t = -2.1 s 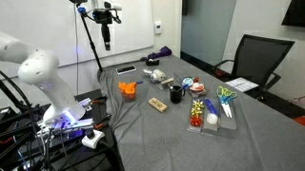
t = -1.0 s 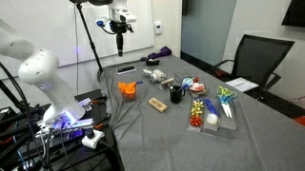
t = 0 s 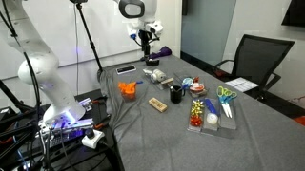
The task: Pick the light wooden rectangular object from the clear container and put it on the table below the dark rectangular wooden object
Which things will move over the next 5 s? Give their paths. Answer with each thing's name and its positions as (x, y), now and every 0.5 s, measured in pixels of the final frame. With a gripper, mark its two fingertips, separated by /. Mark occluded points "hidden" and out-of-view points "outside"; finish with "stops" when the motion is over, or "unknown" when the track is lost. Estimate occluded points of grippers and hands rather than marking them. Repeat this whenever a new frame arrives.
gripper: (146, 59)/(144, 52) (146, 59)/(144, 51) (154, 66)/(152, 58) (164, 73)/(161, 64) (169, 77)/(165, 68) (172, 82)/(167, 73) (172, 81)/(167, 73) (171, 84)/(166, 75) (171, 85)/(166, 76) stops

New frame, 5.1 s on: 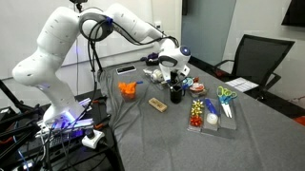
light wooden rectangular block: (167, 81) (167, 81) (168, 80) (168, 80) (167, 77) (163, 78) (158, 81) (154, 86) (150, 93) (149, 100) (150, 103)
gripper: (171, 85)/(168, 77) (171, 82)/(170, 79) (172, 81)/(171, 78) (173, 81)/(172, 78) (172, 77)/(171, 74) (169, 76)/(168, 72) (165, 81)/(163, 78) (161, 86)/(159, 82) (158, 94)/(156, 89) (156, 103)/(154, 99) (155, 105)/(153, 101)

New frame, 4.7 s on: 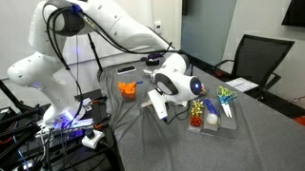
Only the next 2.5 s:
light wooden rectangular block: (149, 103) (150, 103) (152, 107) (155, 112) stops
gripper: (155, 104)/(153, 100) (155, 105)/(153, 101) (157, 108)/(153, 98) (160, 110)/(154, 97) (169, 109)/(160, 97) (174, 103)/(164, 94)

